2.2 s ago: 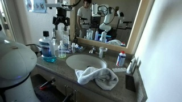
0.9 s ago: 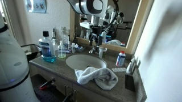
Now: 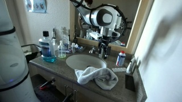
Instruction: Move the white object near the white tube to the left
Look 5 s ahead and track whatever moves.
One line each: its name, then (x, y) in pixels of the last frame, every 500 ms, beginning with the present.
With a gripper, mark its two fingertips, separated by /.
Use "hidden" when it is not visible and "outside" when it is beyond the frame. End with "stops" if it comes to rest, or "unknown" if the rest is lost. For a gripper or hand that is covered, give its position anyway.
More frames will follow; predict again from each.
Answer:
white pill blister pack: (119, 70) (119, 70) (119, 70) (119, 70) (119, 70) (119, 70) (119, 70) (119, 68) (116, 64) (109, 61) (99, 55)
gripper: (105, 59)/(100, 54) (114, 64)/(109, 59) (118, 68)/(113, 62) (118, 71)/(114, 65) (117, 74)/(115, 68) (116, 72)/(115, 71) (115, 72)/(115, 71) (115, 69)/(115, 69) (113, 63)/(113, 63) (106, 57)/(106, 57) (96, 51)/(96, 50)

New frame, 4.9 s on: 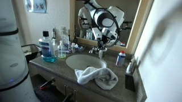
white pill blister pack: (101, 56) (88, 49) (79, 45) (73, 42) (68, 40) (66, 42) (65, 43) (65, 45) (65, 46) (65, 48) (66, 48)
gripper: (98, 51)/(98, 51) (86, 45)/(86, 45) (79, 41)/(79, 41) (73, 38)/(73, 38) (66, 37)/(66, 37) (64, 39)/(64, 39) (63, 41)/(63, 40) (63, 43)/(63, 43) (63, 44)/(63, 44) (64, 45)/(64, 45) (64, 46)/(64, 46)

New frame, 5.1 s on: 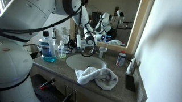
white pill blister pack: (66, 48) (66, 48) (65, 50) (65, 50) (65, 51) stops
gripper: (64, 46)/(64, 46) (65, 45)/(65, 45) (65, 47)/(65, 43) (66, 49)/(66, 42) (66, 51)/(66, 44) (66, 52)/(65, 45) (66, 52)/(65, 45) (69, 54)/(67, 48) (71, 53)/(69, 47) (77, 50)/(74, 45) (84, 43)/(79, 38)

